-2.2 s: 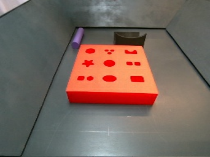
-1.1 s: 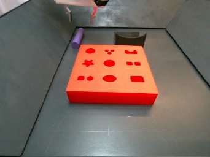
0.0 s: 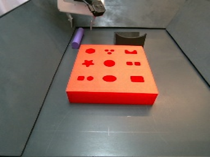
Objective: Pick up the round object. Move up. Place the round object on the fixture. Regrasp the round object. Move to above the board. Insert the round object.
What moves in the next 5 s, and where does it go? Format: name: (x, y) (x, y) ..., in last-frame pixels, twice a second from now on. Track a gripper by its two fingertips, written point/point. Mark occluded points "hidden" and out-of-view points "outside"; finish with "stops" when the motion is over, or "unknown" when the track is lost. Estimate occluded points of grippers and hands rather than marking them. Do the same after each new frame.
purple cylinder: (78, 38) (78, 38) (78, 38) (79, 38) (80, 37) (80, 35) (80, 32) (79, 29) (79, 23) (78, 14) (75, 4)
gripper: (91, 30)/(74, 28) (90, 33)/(74, 31) (90, 36)/(75, 33) (92, 36)/(76, 34) (88, 36)/(81, 35) (89, 33)/(82, 32) (89, 34)/(82, 33) (88, 28)/(81, 27) (88, 20)/(81, 20) (88, 13)/(80, 12) (87, 2)/(78, 2)

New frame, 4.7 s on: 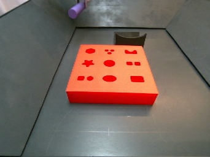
purple cylinder: (77, 10) (73, 1) (84, 1) (93, 1) (101, 1) (109, 0) (116, 1) (122, 1) (127, 4) (129, 13) (131, 21)
gripper: (87, 8)/(79, 8) outside outside outside outside outside/(108, 0) (123, 1)/(113, 1) (130, 2)/(120, 2) (135, 2)/(125, 2) (134, 16)/(125, 17) (133, 31)/(125, 31)

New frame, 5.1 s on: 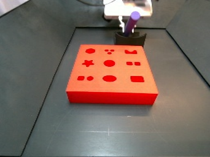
purple cylinder: (131, 25) (132, 31) (131, 33) stops
gripper: (133, 33)/(125, 33) (133, 39)/(125, 39) (140, 31)/(121, 31) (143, 18)/(123, 18) (150, 6)/(127, 4) outside outside outside outside outside outside

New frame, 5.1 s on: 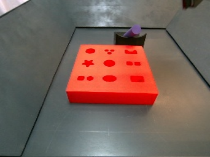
purple cylinder: (131, 33) (131, 33) (131, 33) (132, 25) (133, 10) hidden hidden hidden hidden (99, 3) (108, 13)
gripper: outside (147, 12)/(124, 11) (144, 28)/(123, 28) (138, 26)/(129, 26) (141, 4)/(130, 6) outside outside outside outside outside outside

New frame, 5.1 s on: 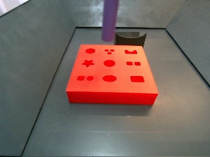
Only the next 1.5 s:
purple cylinder: (110, 15) (111, 26) (111, 34) (110, 39)
gripper: outside (124, 11)/(109, 9) (120, 24)/(106, 24) (119, 26)/(104, 25)

